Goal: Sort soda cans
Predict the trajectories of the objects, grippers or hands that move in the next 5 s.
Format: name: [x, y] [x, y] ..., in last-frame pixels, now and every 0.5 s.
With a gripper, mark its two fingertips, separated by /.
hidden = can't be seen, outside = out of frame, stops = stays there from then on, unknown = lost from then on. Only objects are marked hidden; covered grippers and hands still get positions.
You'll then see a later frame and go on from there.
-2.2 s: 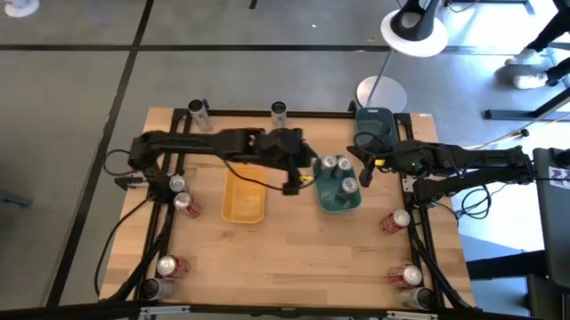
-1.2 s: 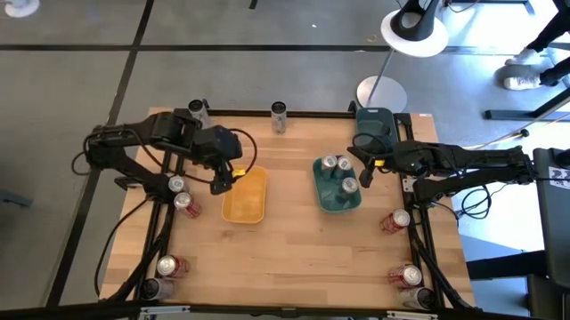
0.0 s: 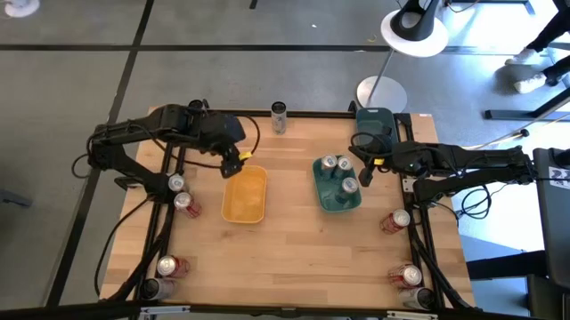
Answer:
robot's left gripper: [236, 139]/[243, 155] [238, 136]/[244, 153] [219, 135]/[225, 152] [205, 142]/[212, 158] [192, 161]/[199, 175] [182, 170]/[185, 185] [178, 176]/[182, 190] [177, 172]/[181, 188] [178, 172]/[183, 187] [174, 178]/[178, 193] [179, 177]/[181, 192]

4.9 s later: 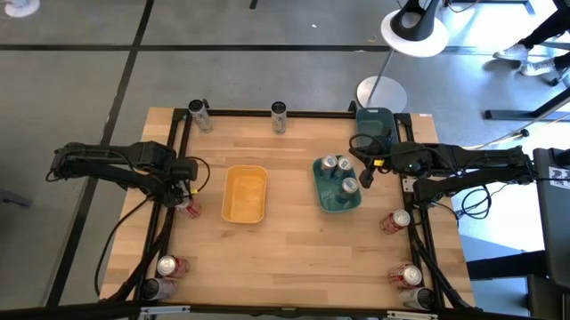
blue and silver slim can: [181, 187] [183, 186] [191, 177] [220, 159] [261, 152] [291, 163] [296, 160] [308, 167] [320, 176] [327, 182] [329, 185]
robot's left gripper: [175, 178]/[178, 193] [181, 178]/[182, 191] [186, 167]/[189, 180] [208, 147]/[213, 160] [252, 143]/[257, 157] [282, 151]/[284, 166] [298, 145]/[300, 161] [313, 153]/[316, 168] [325, 164]/[328, 178] [334, 172]/[337, 185] [334, 173]/[337, 186]
robot's right gripper: [349, 150]/[349, 150] [349, 151]/[349, 151] [350, 148]/[350, 148] [349, 149]/[349, 149] [329, 158]/[329, 158] [312, 165]/[312, 165] [310, 168]/[310, 167] [336, 153]/[336, 153] [341, 155]/[341, 154] stops

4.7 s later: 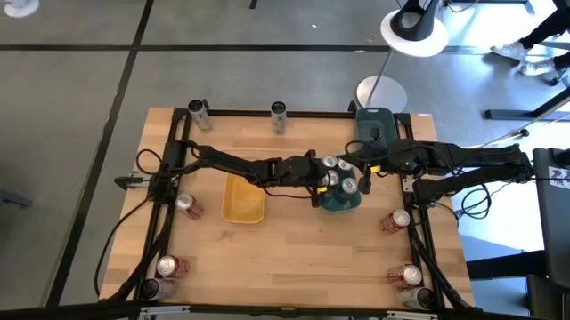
robot's left gripper: [335, 173]/[338, 186] [334, 175]/[336, 188] [333, 175]/[336, 189] [333, 167]/[337, 185] [331, 151]/[335, 170] [325, 138]/[332, 162] [293, 106]/[308, 127] [267, 86]/[286, 97] [267, 88]/[286, 98] [270, 99]/[288, 108] [270, 104]/[288, 113]

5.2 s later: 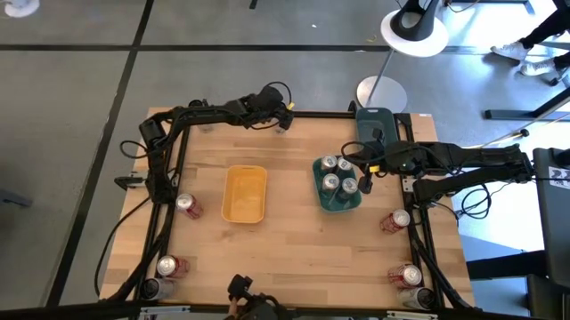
silver can with black top: [279, 117] [279, 117] [278, 116] [265, 138] [251, 168] hidden hidden hidden hidden hidden [263, 151]
yellow plastic tray: [244, 194] [244, 194] [244, 194] [244, 194] [244, 194] [244, 194] [246, 190] [253, 177] [255, 172] stops
robot's left gripper: [271, 105]/[288, 115] [273, 106]/[286, 114] [278, 106]/[289, 114] [263, 116]/[273, 127] [250, 151]/[259, 164] [248, 161]/[258, 171] [250, 160]/[260, 169] [256, 146]/[266, 156] [261, 142]/[270, 152] [261, 141]/[271, 153] [258, 136]/[269, 150]

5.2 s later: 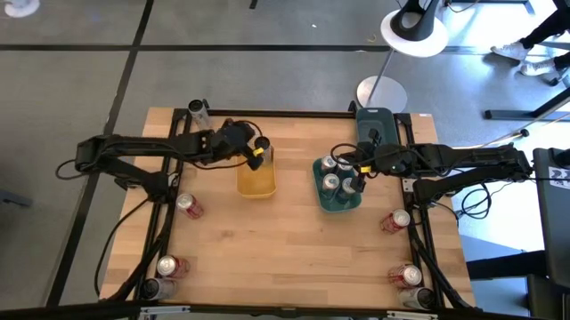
robot's left gripper: [255, 131]/[266, 146] [234, 114]/[247, 128] [226, 100]/[242, 115] [193, 93]/[216, 102] [194, 94]/[217, 103] [198, 89]/[220, 98] [188, 97]/[210, 106] [186, 98]/[207, 107] [187, 102]/[208, 111] [189, 105]/[208, 115] [191, 105]/[208, 115]

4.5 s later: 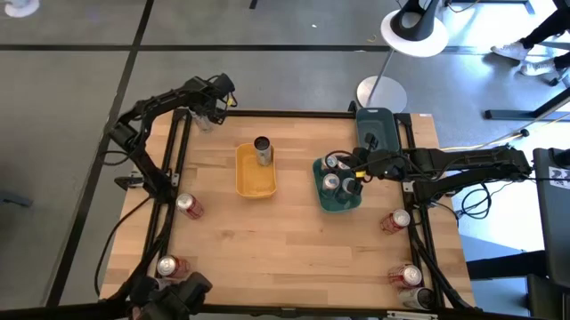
robot's left gripper: [189, 105]/[208, 115] [191, 105]/[208, 115] [192, 106]/[208, 115] [194, 109]/[209, 118] [193, 109]/[208, 118] [193, 107]/[207, 117] [194, 111]/[211, 122] [195, 112]/[213, 122] [195, 113]/[212, 123] [198, 115]/[209, 122] [203, 117]/[214, 126]

